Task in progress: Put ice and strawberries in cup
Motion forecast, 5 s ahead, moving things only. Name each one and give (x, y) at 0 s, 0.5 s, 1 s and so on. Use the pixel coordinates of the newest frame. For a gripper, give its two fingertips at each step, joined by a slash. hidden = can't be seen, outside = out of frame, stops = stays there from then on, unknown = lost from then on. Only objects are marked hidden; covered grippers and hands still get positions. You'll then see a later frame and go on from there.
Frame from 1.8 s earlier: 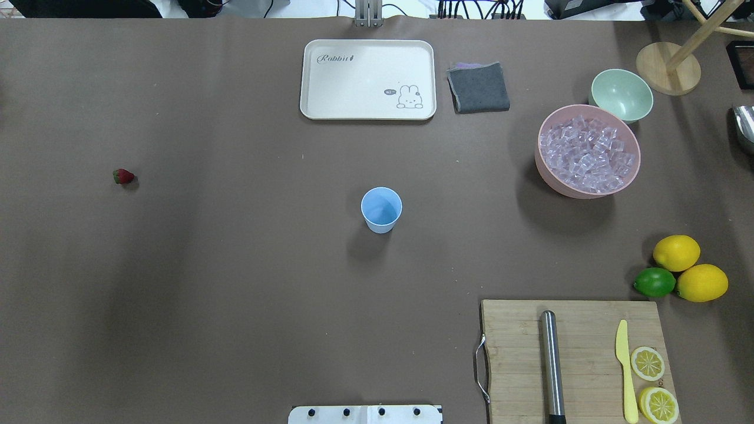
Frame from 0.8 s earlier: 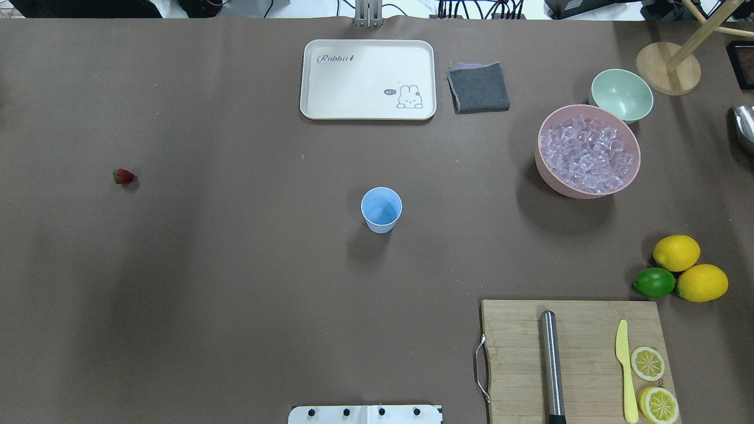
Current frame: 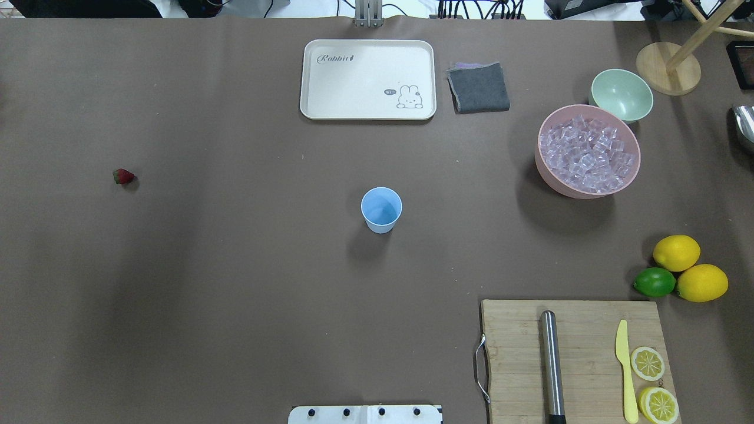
robot's right gripper: outside outside outside outside outside outside outside (663, 137)/(710, 140) (593, 138)/(638, 138) (577, 136)/(622, 137) (570, 147)/(612, 147)

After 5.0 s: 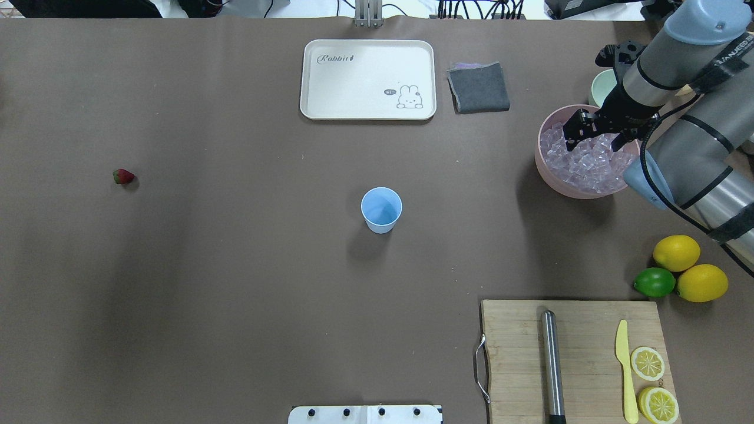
clear ice cube: (583, 164) (583, 164) (583, 164) (583, 164) (583, 164) (583, 164) (584, 156) (586, 130) (520, 117) (457, 144) (397, 197)
robot's right gripper: (570, 148)/(612, 148) (567, 156)/(608, 155) (561, 160)/(600, 158) (561, 161)/(600, 159) (563, 163)/(601, 161) (572, 166)/(589, 165) (574, 160)/(590, 159) (574, 132)/(590, 132) (503, 109)/(519, 111) (417, 151)/(434, 153) (385, 196)/(401, 198)

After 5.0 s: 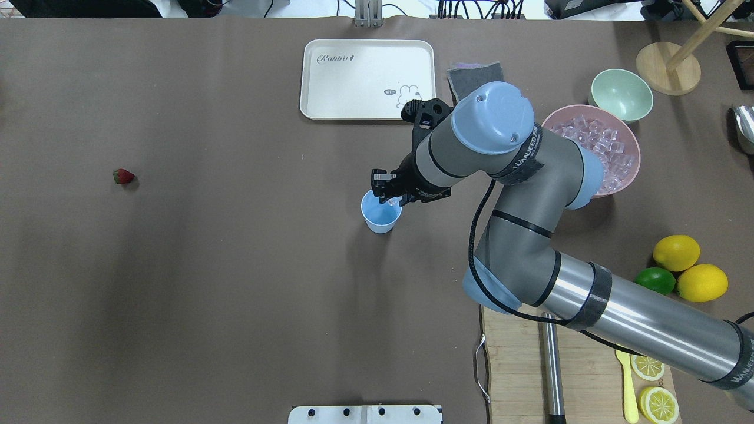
clear ice cube: (392, 201) (386, 206) (383, 206) (381, 207) (377, 214) stops
robot's right gripper: (384, 198)/(400, 200) (377, 208)/(393, 210) (373, 203)/(390, 204) (367, 192)/(402, 197) (378, 172)/(423, 177) (450, 136)/(494, 138) (543, 125)/(589, 119) (577, 133)/(624, 128) (572, 160)/(616, 154) (568, 174)/(608, 168) (573, 183)/(609, 178)

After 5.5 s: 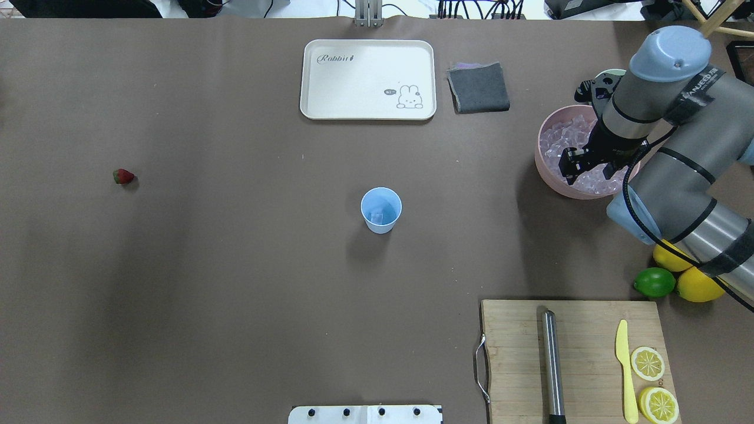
clear ice cube: (588, 181) (588, 181) (588, 181) (588, 181) (590, 174) (539, 173) (475, 174) (411, 175) (390, 190) (386, 217) (386, 217)
robot's right gripper: (570, 181)/(604, 176) (567, 182)/(601, 177) (570, 184)/(602, 179) (578, 183)/(593, 181) (580, 175)/(593, 174) (545, 147)/(559, 145) (456, 146)/(470, 146) (391, 182)/(404, 183) (375, 193)/(388, 194) (369, 194)/(399, 197) (383, 171)/(430, 177)

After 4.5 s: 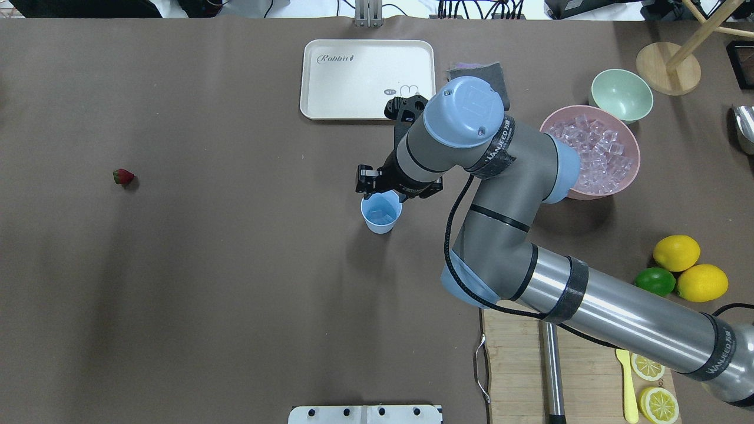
robot's right gripper: (370, 195)/(398, 197) (381, 172)/(428, 178) (461, 134)/(511, 139) (539, 122)/(588, 134) (560, 125)/(602, 145) (552, 139)/(588, 157) (557, 148)/(590, 164) (562, 153)/(591, 168) (563, 158)/(586, 169) (565, 164)/(588, 174) (567, 166)/(578, 171)

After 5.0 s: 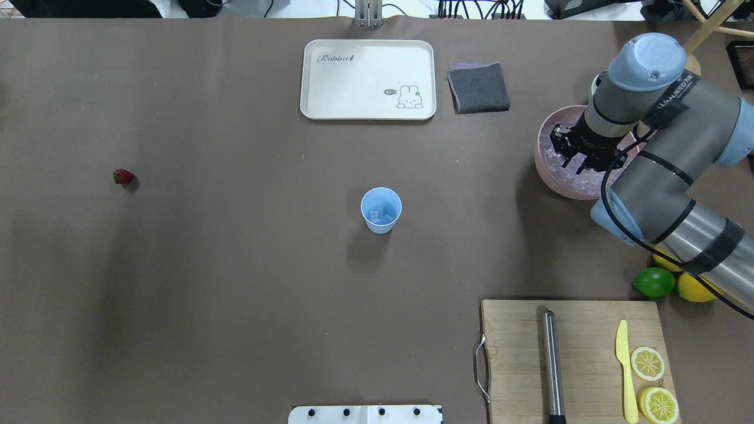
clear ice cube: (574, 165) (578, 139) (540, 110) (452, 162) (393, 203) (389, 215) (384, 215) stops
robot's left gripper: outside outside outside outside outside outside outside outside outside outside outside/(16, 142)
robot's right gripper: (567, 165)/(578, 170) (579, 137)/(590, 143) (530, 109)/(542, 114) (423, 155)/(435, 160) (385, 201)/(397, 205) (382, 211)/(394, 214) (379, 210)/(390, 213) (370, 203)/(394, 209) (377, 175)/(421, 190) (444, 161)/(490, 176) (504, 151)/(548, 163)

